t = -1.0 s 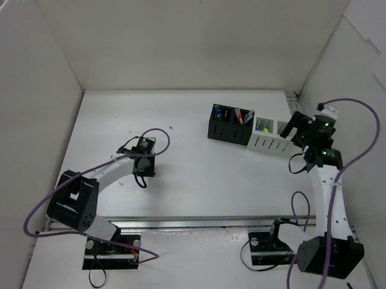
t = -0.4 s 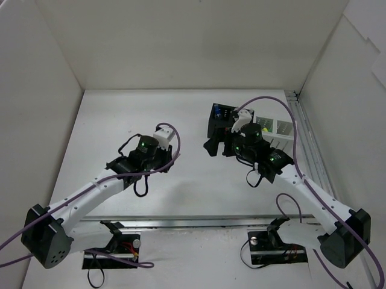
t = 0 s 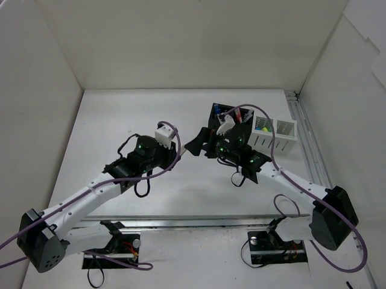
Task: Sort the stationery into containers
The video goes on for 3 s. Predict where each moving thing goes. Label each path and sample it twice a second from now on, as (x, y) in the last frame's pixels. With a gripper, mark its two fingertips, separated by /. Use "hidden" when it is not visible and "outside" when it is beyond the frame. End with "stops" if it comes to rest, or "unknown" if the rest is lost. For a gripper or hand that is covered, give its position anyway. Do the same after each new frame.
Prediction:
small white eraser: (181, 151) (184, 145) (228, 125) hidden hidden hidden hidden
robot's left gripper: (178, 155)/(180, 156) (181, 150)/(182, 151) (168, 142)/(187, 149) (130, 154)/(150, 151) (127, 155)/(147, 151) (119, 156)/(140, 151) (114, 158)/(135, 151)
robot's right gripper: (185, 147)/(200, 148) (182, 148)/(185, 149) (226, 125)/(227, 126) (294, 108)/(295, 108) (284, 120)/(296, 125) (287, 117)/(308, 127) (275, 146)/(295, 156)

